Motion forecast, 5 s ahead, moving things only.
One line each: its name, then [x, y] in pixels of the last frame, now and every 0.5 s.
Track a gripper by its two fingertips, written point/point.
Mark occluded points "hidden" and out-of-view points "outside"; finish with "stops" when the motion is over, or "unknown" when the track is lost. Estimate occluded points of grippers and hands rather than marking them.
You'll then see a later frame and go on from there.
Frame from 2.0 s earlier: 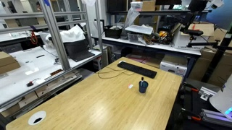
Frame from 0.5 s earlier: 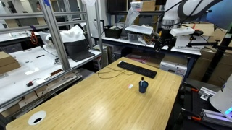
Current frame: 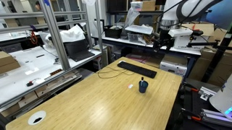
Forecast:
gripper: [166, 53]/[156, 55] [163, 57]/[154, 59] [154, 65]/[147, 67] [148, 70]/[140, 72] [146, 75]/[136, 77] [148, 74]/[139, 76] [149, 75]/[140, 78] [149, 77]/[141, 80] [148, 78]/[140, 81] [146, 79]/[138, 82] [144, 81]/[139, 82]

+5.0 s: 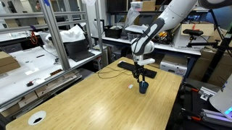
black and white marker: [143, 85] [144, 86] [145, 86] [145, 86] [145, 86] [145, 86] [145, 86] [145, 86] [144, 84] [141, 75] [137, 73]
gripper: [144, 81]/[139, 82] [141, 81]/[141, 81] [141, 78]/[137, 80] [146, 74]/[137, 77] [151, 76]/[142, 79] [152, 78]/[144, 81] [151, 81]/[145, 83] [149, 82]/[145, 83] [146, 81]/[144, 81] [143, 71]/[141, 72] [139, 68]/[138, 69]

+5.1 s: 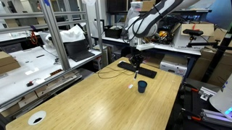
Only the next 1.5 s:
black and white marker: [136, 73] [125, 84] [118, 85] [121, 92]
gripper: [138, 69]/[137, 70] [128, 80]/[126, 81] [119, 83]/[118, 84] [122, 87]/[118, 90]

